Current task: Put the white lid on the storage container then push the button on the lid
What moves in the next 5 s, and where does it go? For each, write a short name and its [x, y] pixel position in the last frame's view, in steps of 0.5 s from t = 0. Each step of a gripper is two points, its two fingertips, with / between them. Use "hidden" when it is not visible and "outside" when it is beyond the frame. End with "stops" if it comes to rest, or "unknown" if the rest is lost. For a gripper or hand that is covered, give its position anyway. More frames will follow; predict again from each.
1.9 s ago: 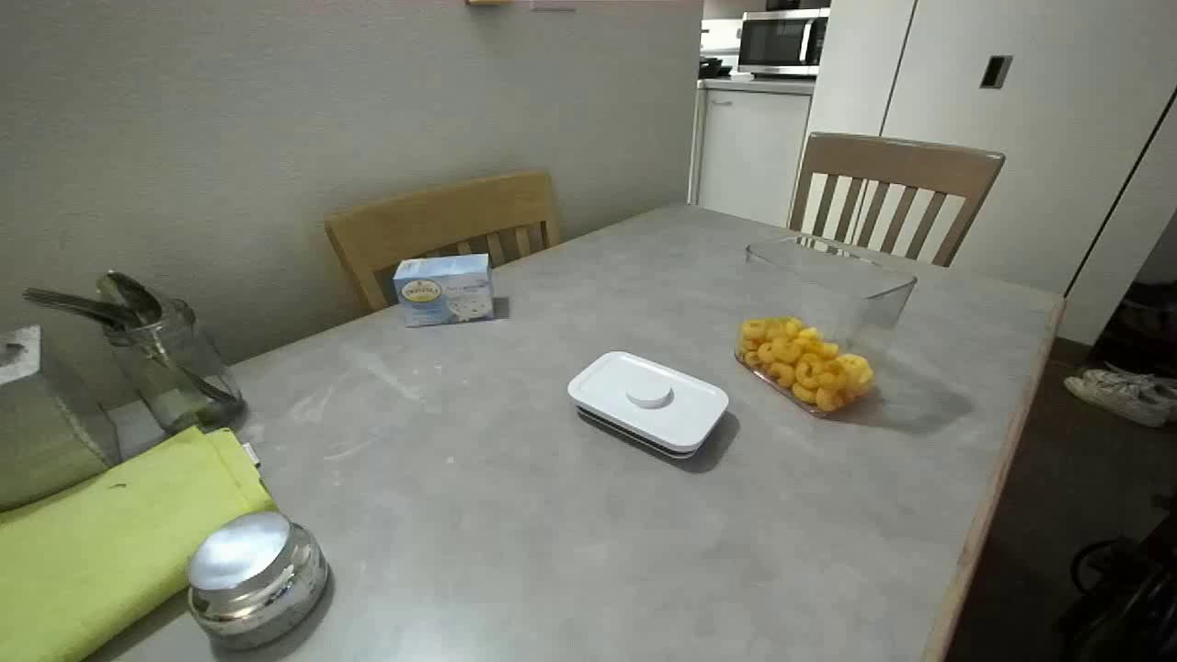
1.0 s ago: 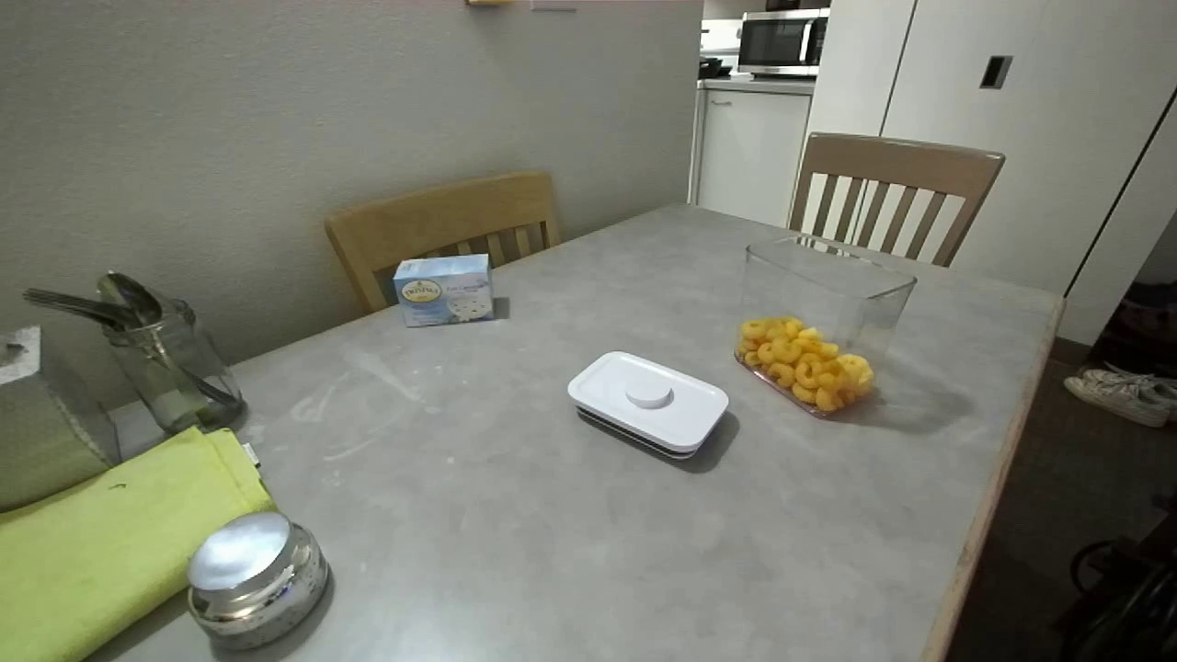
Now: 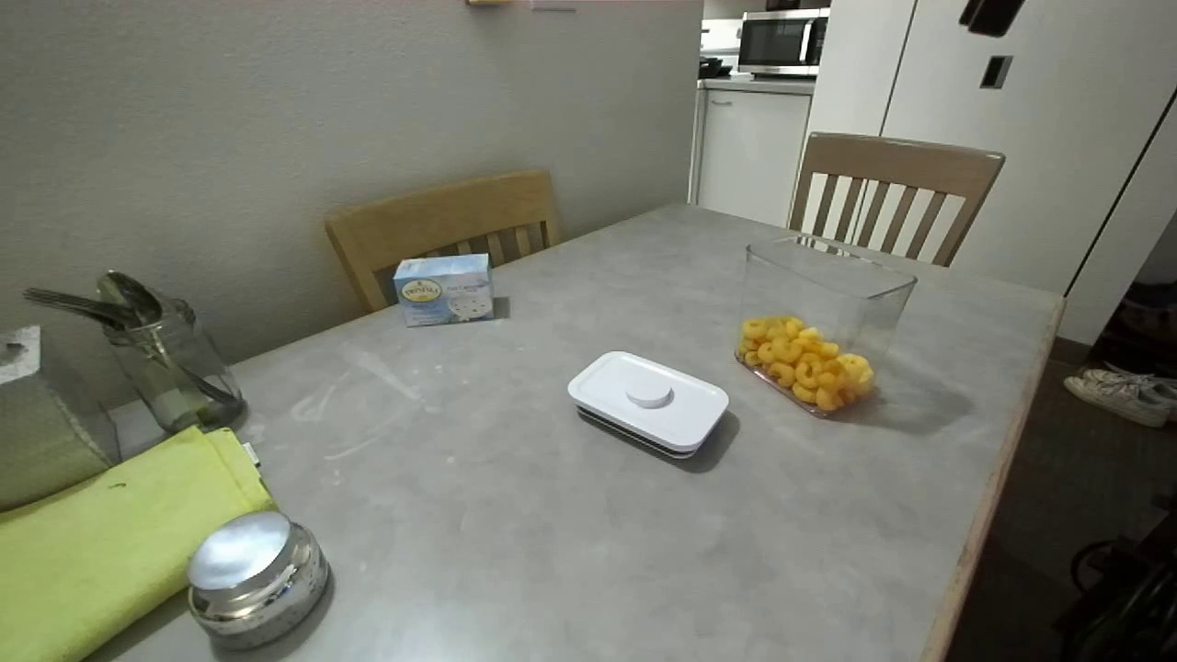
gripper: [969, 24]/[982, 34] [864, 70]/[866, 84] [843, 76]/[833, 87] [777, 135]/[758, 149] [699, 168]/[680, 187] [662, 239]/[631, 259] [659, 238]/[629, 258] [670, 286]/[640, 306] [661, 338]/[627, 360] [668, 324]/[636, 346] [658, 367]/[625, 394]

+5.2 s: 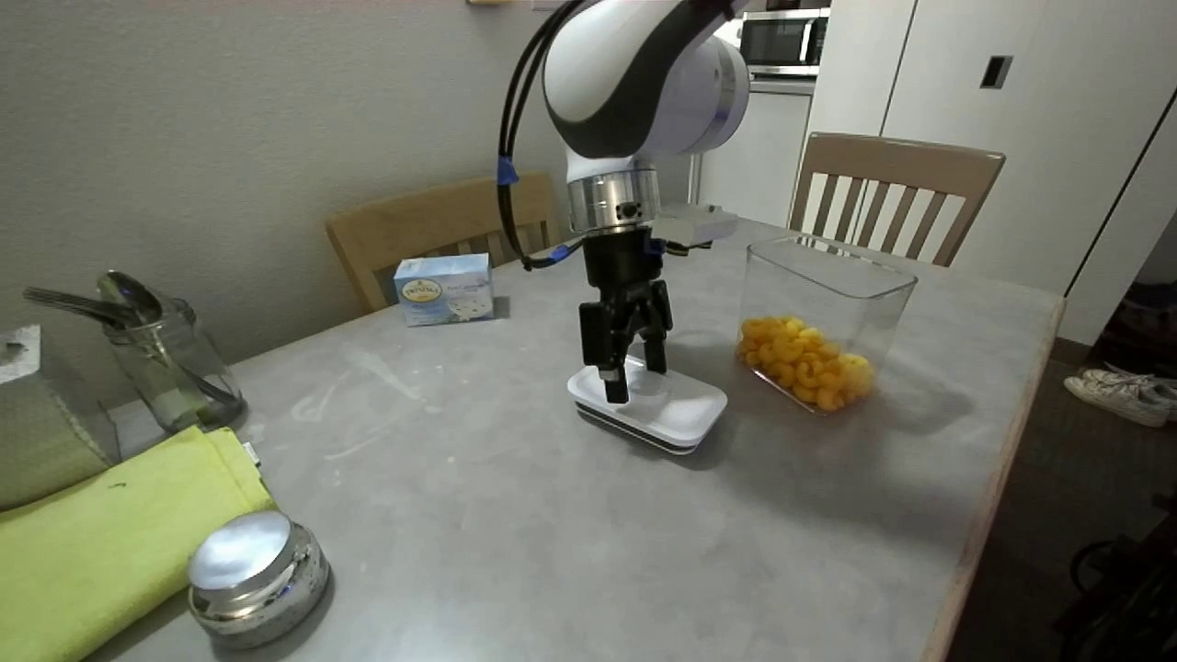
white lid with button: [647, 403] [646, 403] [645, 403] [645, 403] [647, 401] [654, 395] [646, 354] [629, 296] [612, 237] [670, 232] [728, 228]
gripper: [655, 374]/[621, 401] [654, 363]/[618, 390] [656, 357]/[619, 388] [652, 362]/[617, 397] [671, 359]/[636, 395] [668, 367]/[644, 392] [663, 363]/[642, 386] [640, 299]/[619, 319] [634, 218]/[608, 230] [673, 175]/[638, 182] [736, 183]/[697, 188]

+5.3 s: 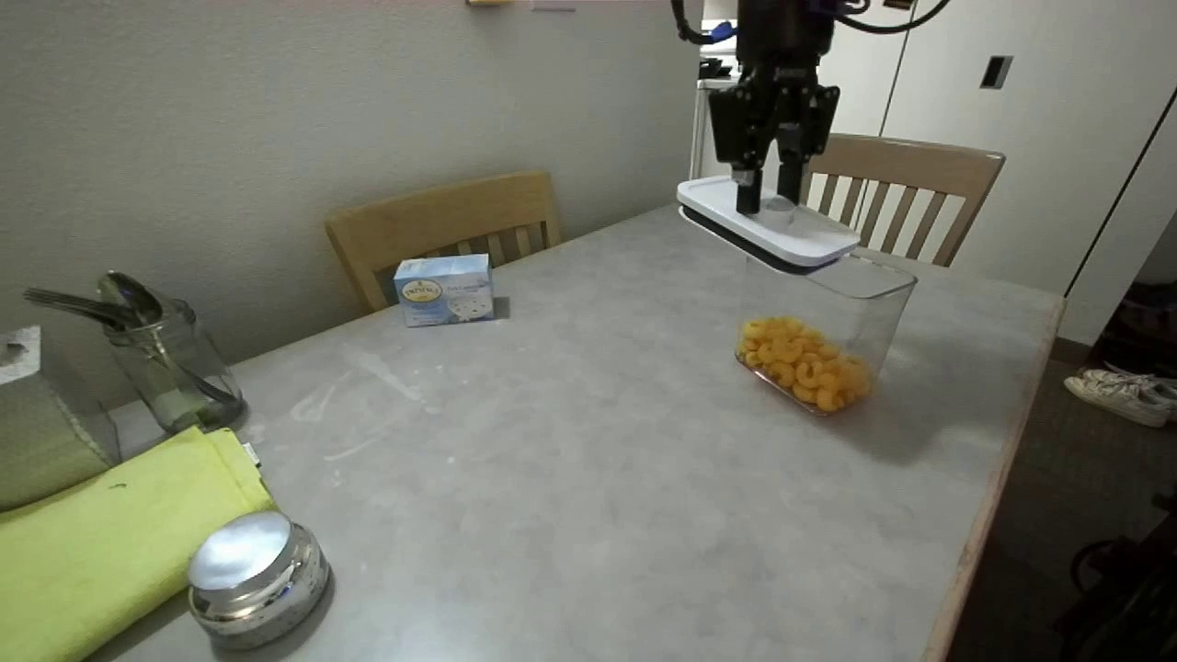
white lid with button: [767, 224] [825, 235] [837, 245] [828, 258] [831, 258] [840, 245] [847, 257] [849, 258] [859, 262] [856, 273] [841, 274]
clear container of yellow snacks: [820, 324] [820, 324] [823, 326] [827, 332] [829, 335] [829, 335] [831, 335] [831, 335] [838, 336] [839, 340] [826, 340]
gripper: [783, 204]/[750, 211] [848, 222]/[822, 230] [861, 226]/[825, 231] [840, 246]/[800, 250] [844, 239]/[804, 244] [858, 221]/[817, 226] [861, 240]/[819, 244] [862, 240]/[820, 244] [875, 242]/[833, 247] [873, 260]/[832, 264] [853, 256]/[828, 265]

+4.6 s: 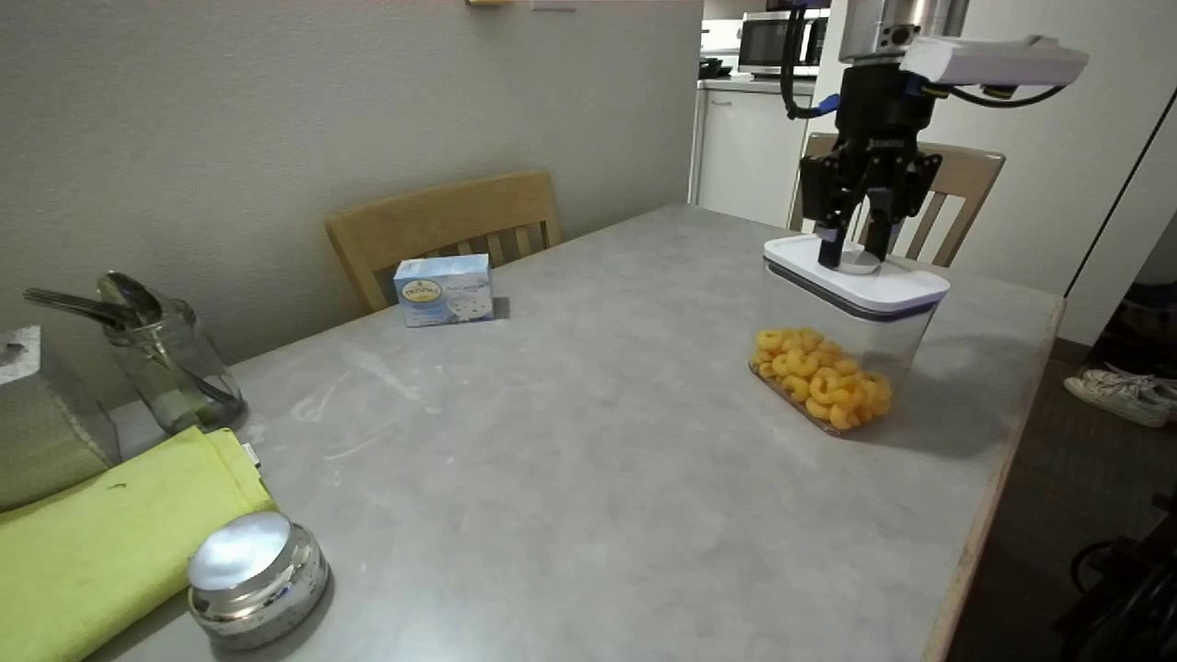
white lid with button: [855, 276] [838, 274] [831, 276] [831, 276] [831, 276] [831, 276] [829, 276] [829, 276] [832, 274] [828, 269] [819, 263]
clear container of yellow snacks: [839, 340] [824, 340] [818, 340] [818, 340] [818, 340] [818, 340] [816, 340] [816, 340] [820, 336] [817, 330] [808, 325]
gripper: [868, 259]/[830, 263] [848, 256]/[827, 265] [835, 252]/[824, 267] [837, 235]/[821, 257] [841, 233]/[832, 244] [836, 248]/[836, 248] [828, 271]/[828, 271] [821, 274]/[820, 274] [826, 270]/[826, 270] [820, 266]/[819, 266] [796, 263]/[796, 263]

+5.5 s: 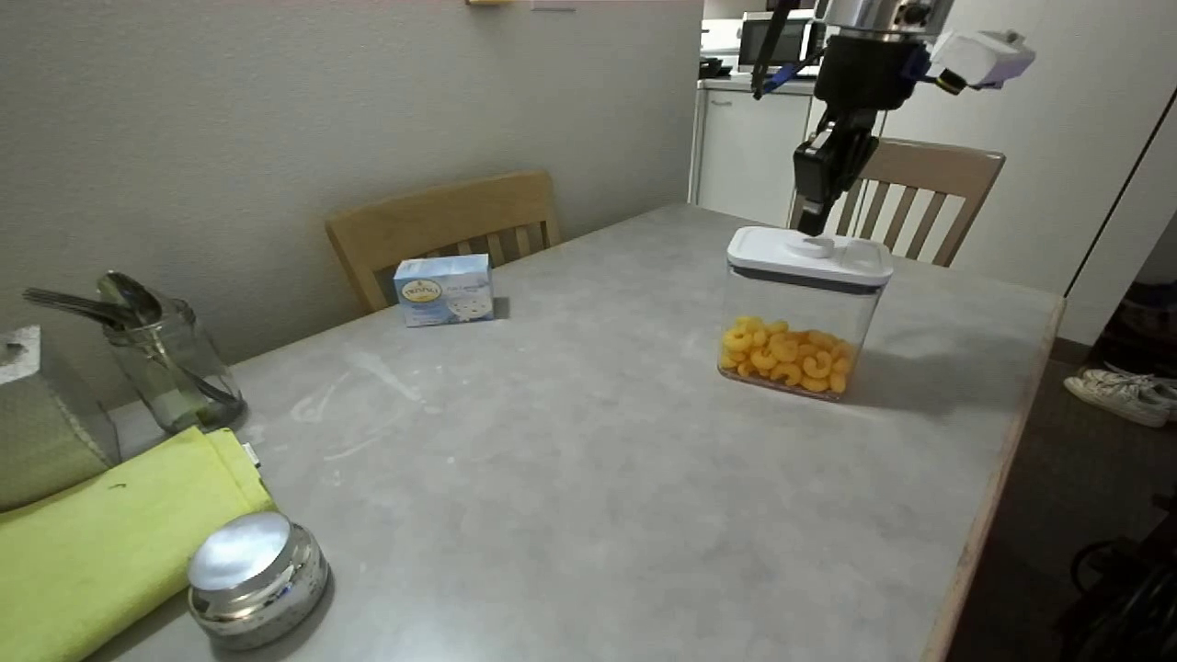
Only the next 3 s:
gripper: [808, 232]/[808, 232] [804, 208]/[804, 208] [809, 244]/[809, 244] [804, 254]/[803, 254] [806, 256]/[806, 256] [850, 194]/[850, 194] [827, 160]/[814, 167]

